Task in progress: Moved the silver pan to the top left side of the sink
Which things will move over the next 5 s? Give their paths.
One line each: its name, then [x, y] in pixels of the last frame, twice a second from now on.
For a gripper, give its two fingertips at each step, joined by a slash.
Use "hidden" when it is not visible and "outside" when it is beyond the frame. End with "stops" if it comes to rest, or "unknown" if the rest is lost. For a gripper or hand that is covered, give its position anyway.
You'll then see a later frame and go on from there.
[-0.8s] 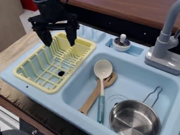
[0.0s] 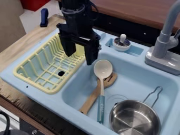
silver pan: [135, 119] [135, 119] [135, 119] [135, 119] [135, 120] [132, 117] [128, 110] [114, 92] [98, 77] [81, 68] [68, 63]
black robot gripper: [69, 56]/[89, 65] [97, 70]/[111, 87] [104, 85]/[117, 104] [111, 96]/[120, 113] [115, 104]/[120, 112] [114, 104]/[118, 110] [111, 99]/[114, 104] [95, 84]/[98, 88] [77, 71]/[81, 74] [59, 66]/[63, 67] [47, 64]/[50, 64]

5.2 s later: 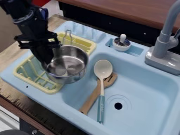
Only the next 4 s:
silver pan: [65, 64] [72, 55] [79, 46] [82, 42] [82, 42] [82, 43] hidden hidden hidden
black robot gripper: [45, 63]/[49, 63] [52, 56]/[55, 56] [58, 49]/[62, 49] [59, 45]/[67, 44] [57, 44]/[70, 41] [55, 43]/[74, 39] [60, 48]/[80, 47] [66, 54]/[87, 59] [73, 61]/[94, 70]

